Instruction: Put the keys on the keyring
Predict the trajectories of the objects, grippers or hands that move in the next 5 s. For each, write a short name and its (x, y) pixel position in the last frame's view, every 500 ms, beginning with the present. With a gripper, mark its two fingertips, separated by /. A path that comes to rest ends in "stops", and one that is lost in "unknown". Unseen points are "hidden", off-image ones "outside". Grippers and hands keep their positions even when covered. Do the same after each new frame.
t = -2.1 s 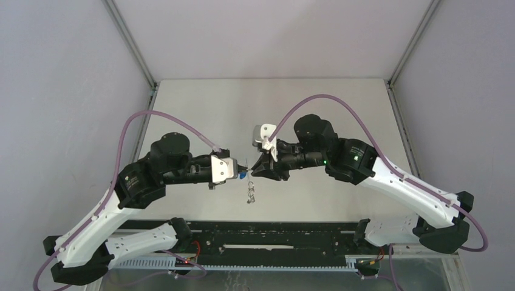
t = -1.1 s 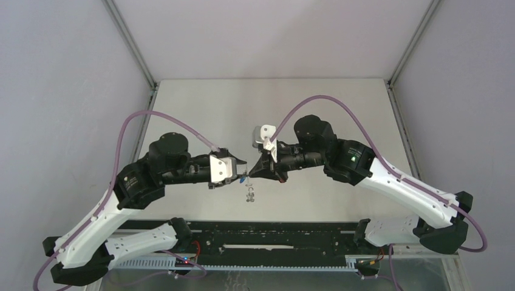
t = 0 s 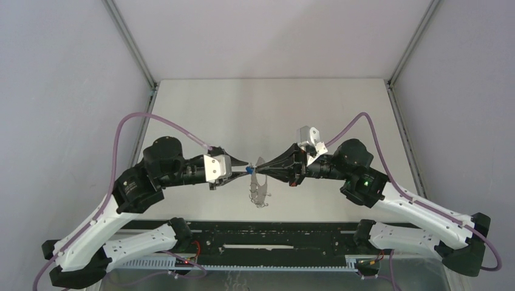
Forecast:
metal keyring plate with small rings: (258, 182) (250, 183) (252, 181) (252, 178) (256, 182) (253, 179) (253, 181) (253, 185) (257, 179) (262, 172) (264, 166)
blue-headed key: (249, 170) (250, 169) (250, 170) (248, 173) (245, 173) (249, 175) (248, 175) (246, 178) (253, 169) (255, 159) hidden
robot's left gripper: (248, 165)/(249, 172) (249, 169)/(249, 169) (249, 170)/(249, 170) (251, 172)/(251, 180) (251, 168)/(251, 178) (250, 170)/(250, 173) (254, 165)/(255, 176) (249, 161)/(251, 181) (240, 163)/(245, 196) (255, 166)/(260, 190) (254, 164)/(254, 164)
robot's right gripper: (256, 169)/(256, 169) (255, 169)/(255, 169) (255, 169)/(255, 169) (255, 170)/(255, 170) (254, 169)/(254, 169) (254, 170)/(254, 170) (254, 169)/(254, 169) (254, 170)/(254, 170) (259, 165)/(259, 165) (260, 156)/(260, 156) (260, 157)/(260, 157)

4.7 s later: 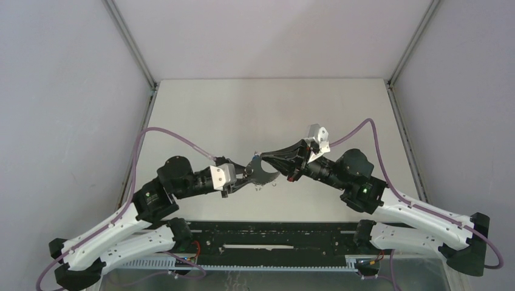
metal keyring plate with small rings: (263, 170) (265, 164) (267, 161) (267, 164) (269, 169) (272, 176) (273, 188) (268, 194) (265, 194) (262, 192) (262, 199)
blue-headed key: (256, 156) hidden hidden (268, 185) (267, 192) (274, 194) hidden hidden hidden hidden hidden
robot's left gripper: (256, 171)/(258, 177) (254, 162)/(254, 162) (251, 163)/(251, 163) (254, 168)/(254, 168) (253, 175)/(253, 175) (245, 165)/(247, 196) (255, 164)/(261, 188) (260, 176)/(261, 185) (260, 180)/(260, 181) (258, 172)/(258, 172) (254, 188)/(254, 188)
robot's right gripper: (260, 155)/(260, 155) (260, 163)/(263, 154) (288, 149)/(302, 135) (280, 154)/(287, 155) (274, 149)/(274, 149) (280, 160)/(280, 160) (271, 180)/(271, 180) (264, 187)/(264, 187) (261, 187)/(261, 187) (257, 189)/(258, 178) (276, 180)/(276, 161)

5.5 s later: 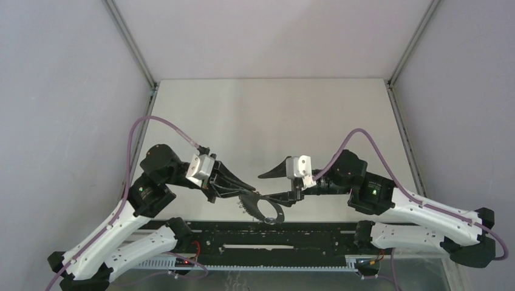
metal keyring plate with small rings: (262, 208) (261, 208) (260, 207) (260, 202) (259, 194) (268, 198) (262, 217) (259, 224) (259, 222) (261, 218) (263, 214)
blue-headed key: (270, 220) (269, 220) (269, 217) (270, 211) (271, 202) hidden (274, 227) (273, 226) (272, 225) (276, 222) (279, 217)
robot's left gripper: (254, 191)/(254, 191) (254, 192)/(254, 192) (254, 195)/(254, 195) (253, 185)/(253, 185) (252, 181)/(252, 181) (247, 178)/(243, 201) (249, 186)/(243, 204) (251, 200)/(244, 217) (252, 204)/(249, 211) (251, 204)/(248, 210) (249, 178)/(245, 207)
robot's right gripper: (258, 197)/(258, 178) (256, 189)/(257, 175) (260, 192)/(261, 174) (272, 192)/(273, 169) (260, 188)/(260, 188) (270, 194)/(270, 194) (264, 216)/(264, 216) (257, 214)/(257, 214) (258, 209)/(258, 209) (260, 207)/(260, 207) (261, 202)/(261, 202)

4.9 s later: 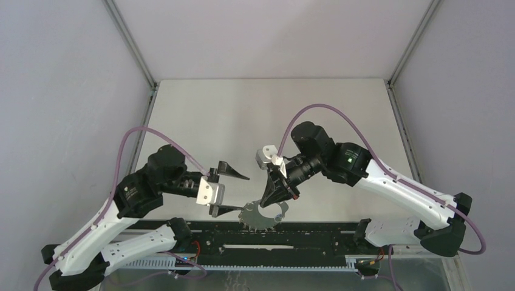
metal keyring plate with small rings: (263, 215) (266, 202) (264, 178) (257, 162) (253, 161) (255, 162) (255, 162) (255, 163) (249, 162) (252, 168) (253, 180)
blue-headed key: (278, 218) (282, 206) (284, 195) hidden hidden hidden hidden hidden hidden (259, 188) (253, 195)
robot's left gripper: (250, 181)/(245, 208) (249, 178)/(245, 207) (230, 150)/(238, 181) (239, 137)/(249, 158) (239, 138)/(246, 151) (240, 140)/(243, 144) (240, 141)/(242, 144) (242, 144)/(242, 144) (241, 141)/(241, 141) (249, 147)/(249, 147) (253, 166)/(253, 166)
robot's right gripper: (261, 203)/(261, 203) (263, 200)/(263, 200) (264, 168)/(264, 168) (255, 154)/(255, 154) (251, 154)/(251, 154) (251, 154)/(251, 154) (251, 155)/(251, 155) (252, 156)/(252, 156) (250, 157)/(250, 157) (254, 175)/(261, 156) (263, 177)/(266, 158)

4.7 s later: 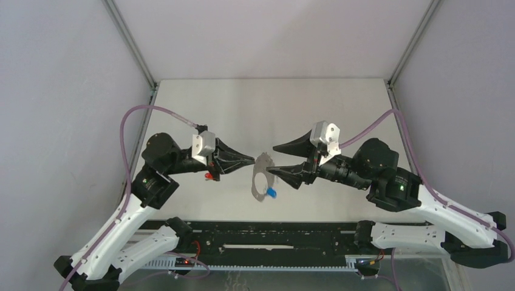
metal keyring plate with small rings: (262, 177) (248, 182) (247, 186) (253, 185) (253, 186) (250, 188) (256, 187) (250, 180) (231, 161) (220, 165) (207, 160)
blue-headed key: (271, 192) (244, 198) (243, 208) (254, 203) (261, 200) hidden (260, 201) (256, 193) (234, 169) (230, 185) (212, 179)
robot's left gripper: (254, 160)/(254, 160) (253, 167)/(253, 167) (252, 166)/(252, 166) (252, 162)/(252, 171) (252, 166)/(252, 171) (252, 171)/(252, 174) (252, 172)/(252, 173) (251, 175)/(251, 175) (232, 151)/(232, 151) (210, 148)/(210, 148) (201, 143)/(201, 143)
robot's right gripper: (265, 168)/(271, 149) (262, 177)/(263, 162) (254, 167)/(254, 167) (255, 168)/(255, 168) (254, 171)/(254, 171) (254, 172)/(254, 172) (253, 173)/(253, 173) (251, 177)/(254, 162) (266, 155)/(284, 137) (239, 188)/(256, 172) (210, 183)/(223, 170)

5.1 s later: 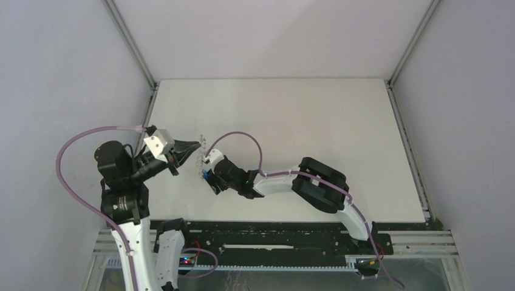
metal keyring plate with small rings: (203, 157) (207, 161) (212, 165) (213, 163) (216, 162) (219, 166) (220, 170) (220, 172) (221, 178) (220, 175) (219, 172)
blue-headed key: (205, 174) (214, 180) (223, 186) hidden (224, 173) (226, 177) (228, 183) (227, 185) (229, 194) (228, 189) (227, 184)
red-headed key: hidden hidden (262, 168) (260, 172) (257, 179) stops
robot's left gripper: (200, 143)/(200, 143) (198, 143)/(198, 143) (201, 145)/(201, 145) (210, 153)/(210, 153) (213, 156)/(213, 156) (214, 157)/(214, 157) (214, 159)/(214, 159) stops
robot's right gripper: (210, 183)/(221, 172) (224, 177)/(224, 177) (263, 169)/(263, 169) (267, 178)/(267, 178) (255, 175)/(270, 171) (262, 181)/(270, 178) (259, 183)/(267, 181) (259, 181)/(265, 182) (261, 175)/(265, 176) stops

